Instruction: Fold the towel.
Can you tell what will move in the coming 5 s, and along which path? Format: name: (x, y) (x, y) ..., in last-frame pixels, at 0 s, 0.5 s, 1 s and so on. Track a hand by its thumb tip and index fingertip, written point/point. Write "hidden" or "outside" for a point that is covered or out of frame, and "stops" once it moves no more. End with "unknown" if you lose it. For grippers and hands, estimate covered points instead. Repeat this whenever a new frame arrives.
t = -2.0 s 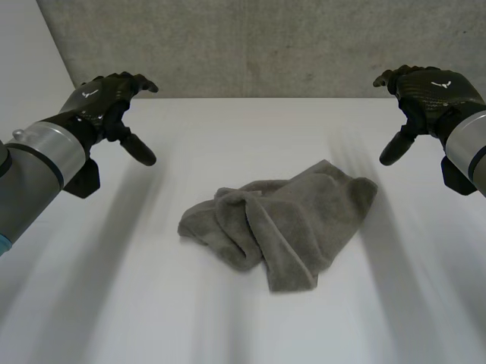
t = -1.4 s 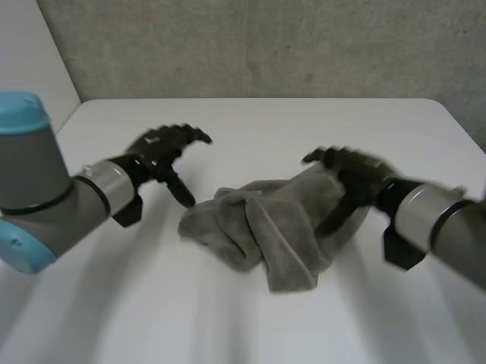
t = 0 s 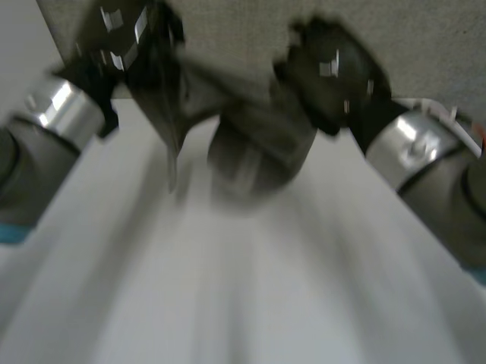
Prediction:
gray towel: (232, 120) (252, 188) (255, 215) (253, 215) (232, 214) (209, 215) (206, 219) (203, 223) (201, 225) (198, 215) (202, 204)
left robot hand: (169, 58)/(180, 43) (167, 183)/(192, 148) (181, 222)/(206, 176) (197, 198)/(212, 178) (158, 184)/(167, 172) (111, 181)/(120, 168) (106, 186)/(117, 172) (102, 190)/(114, 177) (104, 192)/(116, 179) (105, 188)/(117, 174) (104, 182)/(115, 168)
right robot hand: (292, 95)/(277, 77) (341, 185)/(321, 159) (371, 237)/(351, 197) (368, 249)/(348, 203) (354, 261)/(331, 211) (337, 271)/(313, 221) (326, 275)/(304, 230) (315, 279)/(296, 239) (292, 268)/(273, 237) (296, 224)/(282, 202) (322, 193)/(308, 170)

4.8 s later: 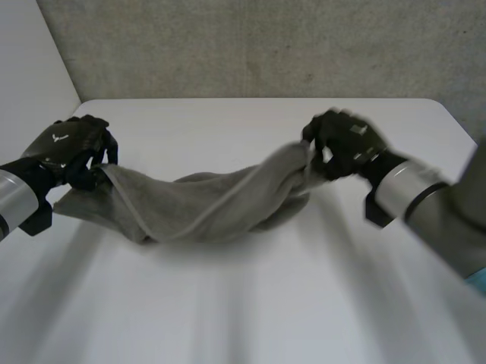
gray towel: (197, 199) (209, 213) (215, 218) (212, 212) (219, 192) (233, 165) (245, 171) (245, 171) (245, 166) (244, 169) (243, 173)
left robot hand: (101, 179)/(112, 165) (108, 186)/(120, 172) (109, 190)/(122, 176) (103, 187)/(116, 173) (107, 174)/(119, 161) (120, 158)/(129, 144) (137, 197)/(147, 180) (137, 206)/(147, 183) (112, 190)/(120, 171) (95, 167)/(101, 151) (77, 144)/(82, 132)
right robot hand: (317, 167)/(305, 146) (328, 232)/(313, 204) (333, 253)/(316, 232) (341, 224)/(328, 208) (348, 194)/(336, 177) (349, 173)/(338, 157) (349, 212)/(334, 195) (357, 207)/(342, 190) (369, 216)/(355, 201) (402, 177)/(392, 164) (435, 138)/(428, 127)

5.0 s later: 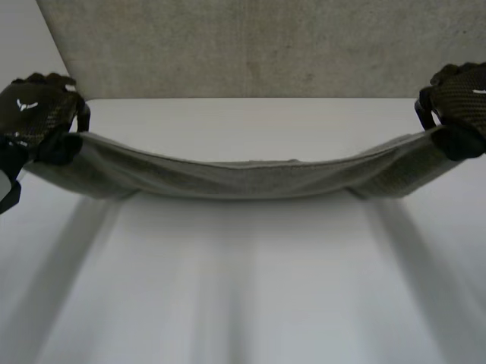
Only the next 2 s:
gray towel: (243, 173) (244, 182) (245, 190) (245, 196) (245, 196)
left robot hand: (77, 144)/(82, 132) (95, 158)/(105, 131) (113, 172)/(128, 131) (124, 189)/(142, 137) (125, 212)/(144, 155)
right robot hand: (435, 138)/(428, 127) (410, 153)/(396, 130) (384, 168)/(365, 133) (373, 188)/(350, 148) (383, 216)/(361, 181)

